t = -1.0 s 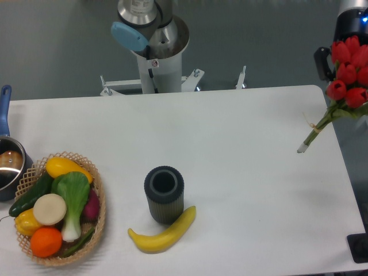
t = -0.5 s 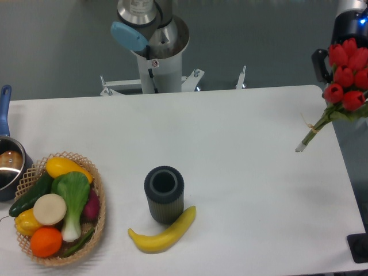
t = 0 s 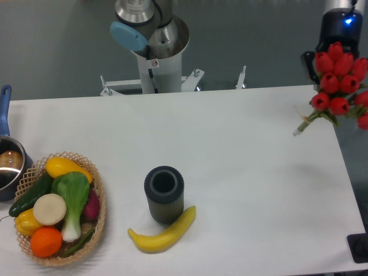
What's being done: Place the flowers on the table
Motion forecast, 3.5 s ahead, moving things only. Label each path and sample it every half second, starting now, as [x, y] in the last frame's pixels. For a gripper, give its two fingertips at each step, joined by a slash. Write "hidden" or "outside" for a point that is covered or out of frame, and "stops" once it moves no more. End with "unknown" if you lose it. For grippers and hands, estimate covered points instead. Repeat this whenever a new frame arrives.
red tulip bouquet: [336, 89] [301, 110] [265, 162] [262, 192] [259, 203] [254, 205] stops
gripper: [338, 103]/[320, 101] [305, 115]/[287, 114] [274, 158]/[258, 154] [273, 193]/[258, 188] [269, 203]/[256, 198] [275, 205]/[246, 195] [297, 191]/[262, 182] [349, 149]/[311, 140]

